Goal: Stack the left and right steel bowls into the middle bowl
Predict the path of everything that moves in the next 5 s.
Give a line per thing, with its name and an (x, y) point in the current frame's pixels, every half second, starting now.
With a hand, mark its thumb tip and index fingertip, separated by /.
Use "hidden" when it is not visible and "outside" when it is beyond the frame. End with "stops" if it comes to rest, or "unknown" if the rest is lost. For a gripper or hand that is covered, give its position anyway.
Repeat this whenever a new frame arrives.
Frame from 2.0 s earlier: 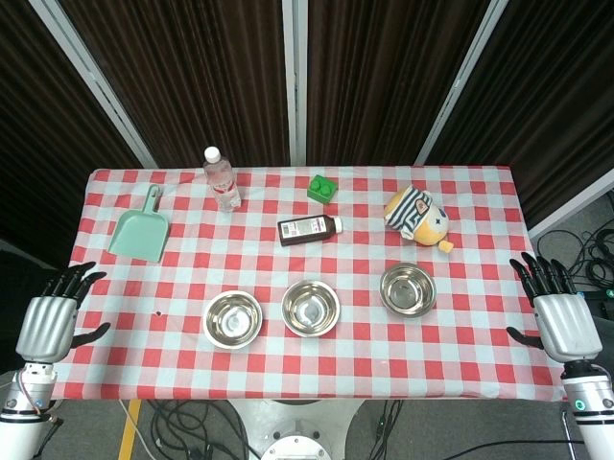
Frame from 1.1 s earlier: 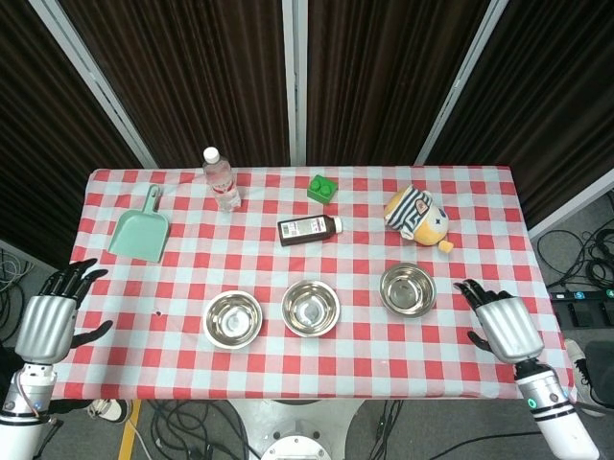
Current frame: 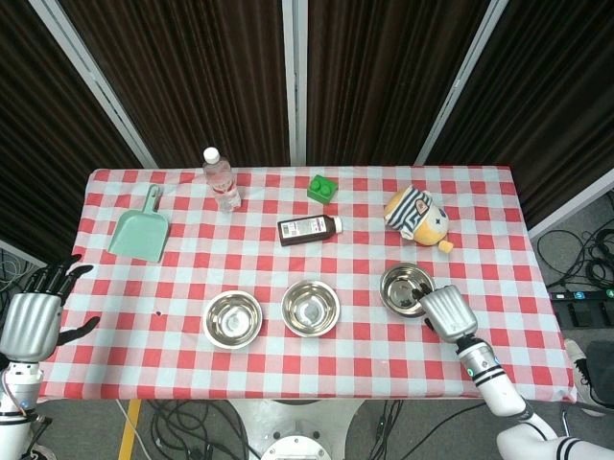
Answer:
steel bowl: (408, 290) (407, 290) (406, 288) (394, 284) (357, 291) (323, 301) (312, 309) stops
left robot hand: (99, 317)/(93, 266) (96, 317)/(89, 266) (94, 316)/(87, 265) (92, 316)/(84, 265) (83, 315)/(64, 265) (76, 313)/(51, 264) (74, 311)/(50, 261) (86, 314)/(66, 263) (118, 331)/(120, 280) (161, 357)/(177, 311) (201, 363)/(226, 325)
right robot hand: (426, 320)/(413, 292) (417, 318)/(403, 291) (413, 315)/(399, 288) (403, 313)/(385, 286) (367, 319)/(347, 295) (335, 326)/(314, 303) (337, 323)/(313, 294) (401, 304)/(378, 256) (521, 302)/(528, 238) (543, 298)/(556, 234) (545, 293)/(560, 228)

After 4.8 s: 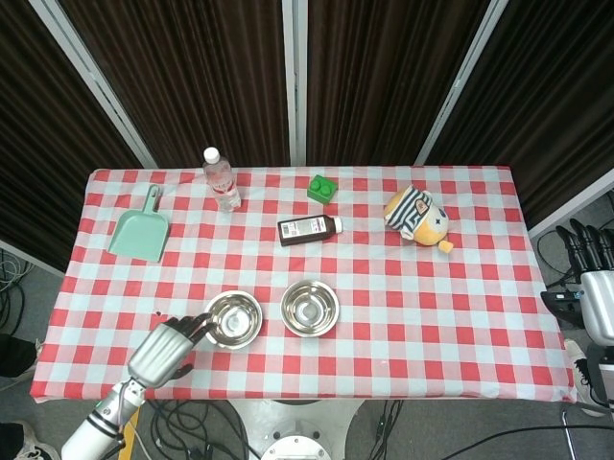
steel bowl: (232, 319) (232, 319) (232, 319) (232, 319) (232, 320) (237, 323) (248, 322) (268, 308) (299, 300) (312, 303) (311, 306)
left robot hand: (192, 366)/(216, 324) (215, 358)/(241, 327) (219, 354)/(241, 327) (224, 353)/(244, 330) (229, 352)/(246, 330) (234, 349)/(250, 327) (244, 344)/(259, 320) (268, 330)/(284, 304) (299, 324)/(313, 305) (305, 324)/(316, 309) (297, 307)/(308, 293)
right robot hand: (542, 293)/(557, 228) (549, 292)/(565, 228) (549, 291)/(566, 227) (550, 291)/(567, 227) (551, 291)/(568, 227) (552, 291)/(570, 227) (557, 291)/(577, 225) (568, 285)/(592, 218) outside outside outside

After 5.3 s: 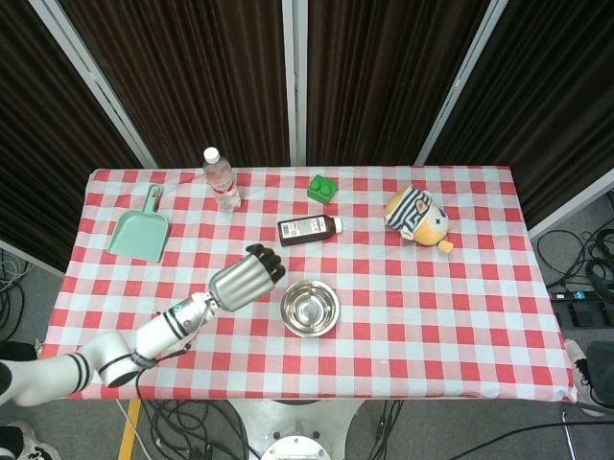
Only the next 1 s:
left robot hand: (273, 285)/(284, 270) (159, 269)/(168, 233) (88, 306)/(83, 261)
right robot hand: outside (550, 291)/(576, 222) (531, 310)/(544, 243)

